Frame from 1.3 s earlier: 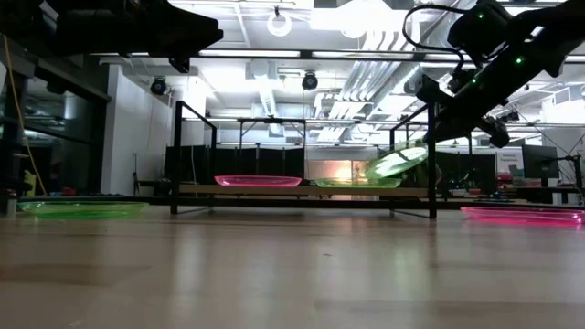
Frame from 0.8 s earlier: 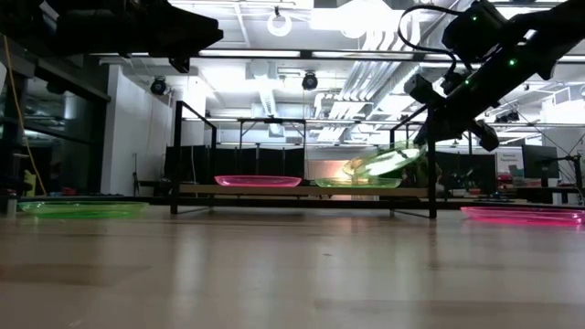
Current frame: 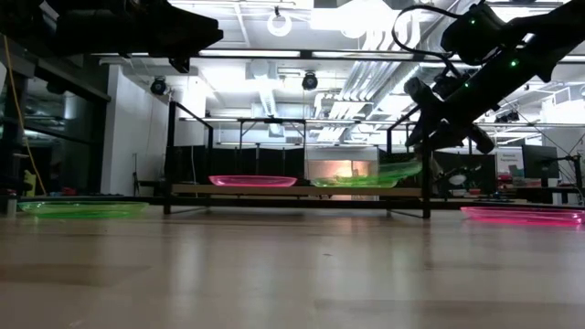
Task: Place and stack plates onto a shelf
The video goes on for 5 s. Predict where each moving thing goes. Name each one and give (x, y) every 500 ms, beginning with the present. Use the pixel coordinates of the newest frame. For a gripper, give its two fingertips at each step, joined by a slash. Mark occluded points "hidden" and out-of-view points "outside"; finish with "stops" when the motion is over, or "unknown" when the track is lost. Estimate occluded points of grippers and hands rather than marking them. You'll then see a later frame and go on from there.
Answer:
translucent green plate: (377, 174) (372, 175) (368, 176) (364, 177) (364, 177) (364, 177) (361, 177) (352, 178) stops
black-framed wooden shelf: (298, 175) (297, 175) (296, 175) (295, 175) (295, 175) (295, 175) (294, 176) (286, 176) stops
translucent green plate: (354, 183) (353, 183) (353, 183) (352, 183) (352, 183) (352, 183) (350, 183) (342, 183) stops
robot's right gripper: (406, 146)/(413, 151) (407, 146)/(415, 151) (431, 141)/(439, 146) (407, 68)/(407, 68) (376, 100)/(376, 100) (406, 162)/(406, 162) (397, 167)/(397, 167) (378, 163)/(378, 163) (346, 157)/(346, 157) (373, 188)/(373, 188) (372, 171)/(372, 171)

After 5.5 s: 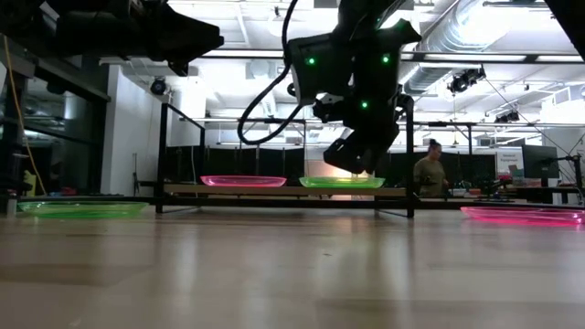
robot's right gripper: (372, 171)/(372, 171) (371, 134)/(371, 134) (374, 65)/(374, 65) (363, 4)/(363, 4) (362, 4)/(362, 4) (362, 9)/(362, 9) (367, 39)/(367, 39) (437, 95)/(438, 96) (506, 191)/(517, 193) (494, 208)/(508, 209) (500, 224)/(514, 223)

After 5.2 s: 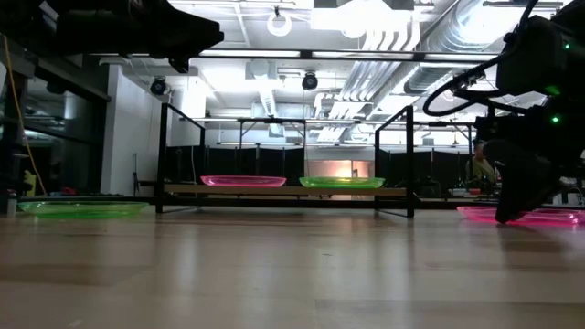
translucent pink plate: (522, 215) (515, 198) (483, 207) (485, 223) (485, 223) (485, 223) (483, 223) (468, 224) (454, 226) stops
robot's right gripper: (505, 226)/(512, 225) (497, 189)/(497, 189) (459, 102)/(459, 102) (473, 136)/(473, 136) (505, 195)/(507, 196) (499, 214)/(514, 226) (495, 215)/(502, 224) (473, 188)/(473, 188) (465, 183)/(467, 187) (455, 194)/(464, 209) (454, 215)/(463, 228)

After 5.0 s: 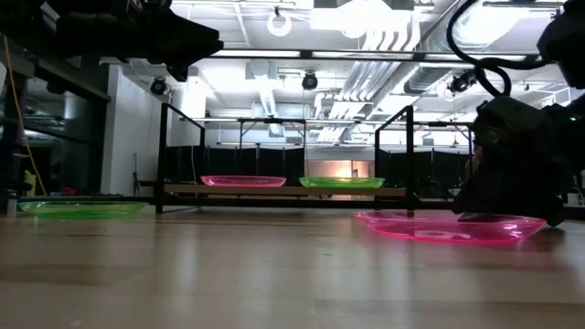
translucent pink plate: (451, 227) (458, 233) (462, 237) (461, 237) (461, 237) (461, 237) (459, 236) (442, 228) (382, 194) (302, 115) (275, 99)
robot's left gripper: (224, 45)/(220, 37) (224, 45)/(220, 37) (224, 43)/(220, 35) (224, 43)/(220, 35) (224, 45)/(220, 37) (224, 44)/(220, 36) (224, 44)/(220, 36) (224, 45)/(220, 37) (224, 43)/(220, 35) (223, 25)/(220, 17) outside
robot's right gripper: (454, 215)/(463, 228) (463, 233)/(463, 234) (448, 213)/(448, 213) (443, 132)/(444, 133) (538, 162)/(546, 171) (529, 206)/(557, 224) (511, 224)/(543, 250) (513, 240)/(513, 241) (435, 175)/(435, 175) (353, 114)/(353, 114) (319, 88)/(319, 88)

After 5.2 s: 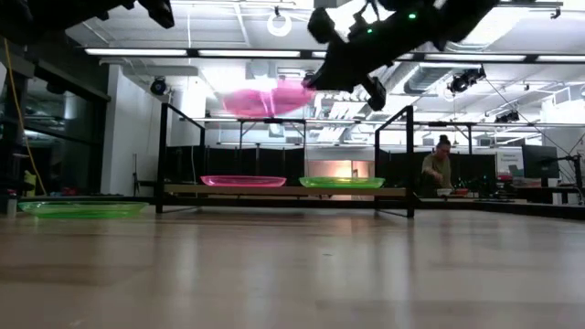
translucent pink plate: (269, 99) (259, 143) (243, 163) (240, 168) (238, 180) stops
robot's left gripper: outside outside outside outside outside outside outside (213, 11)/(208, 3) (213, 11)/(207, 3) (213, 11)/(207, 3) (231, 62)/(228, 56)
robot's right gripper: (310, 87)/(310, 87) (290, 125)/(290, 125) (276, 142)/(276, 142) (271, 144)/(273, 146) (275, 126)/(287, 132) (334, 76)/(341, 85) (351, 13)/(354, 26) (349, 14)/(351, 26) (349, 15)/(351, 27) (348, 20)/(351, 31) (348, 21)/(351, 32)

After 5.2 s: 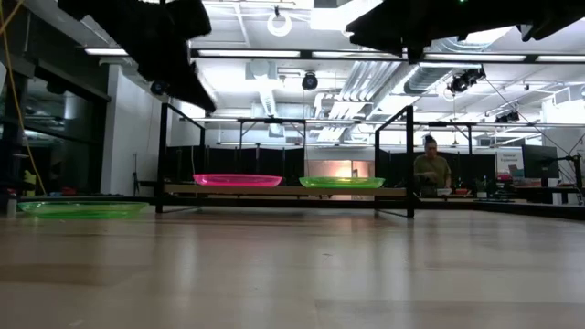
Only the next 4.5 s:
translucent green plate: (83, 209) (83, 209) (83, 209) (83, 209) (87, 208) (100, 196) (173, 137) (260, 85) (313, 113) (333, 151)
robot's left gripper: (213, 109)/(211, 105) (153, 166)/(154, 169) (111, 193)/(114, 199) (116, 206)/(119, 211) (115, 210)/(115, 211) (131, 190)/(131, 190) (157, 97)/(157, 97) (260, 47)/(260, 47) (310, 95)/(310, 95) (334, 149)/(334, 149)
robot's right gripper: (347, 28)/(350, 39) (346, 37)/(350, 46) (346, 37)/(350, 47) (346, 37)/(351, 47) (346, 37)/(350, 47) (346, 38)/(350, 48) (347, 39)/(351, 49) (347, 11)/(351, 23) outside outside

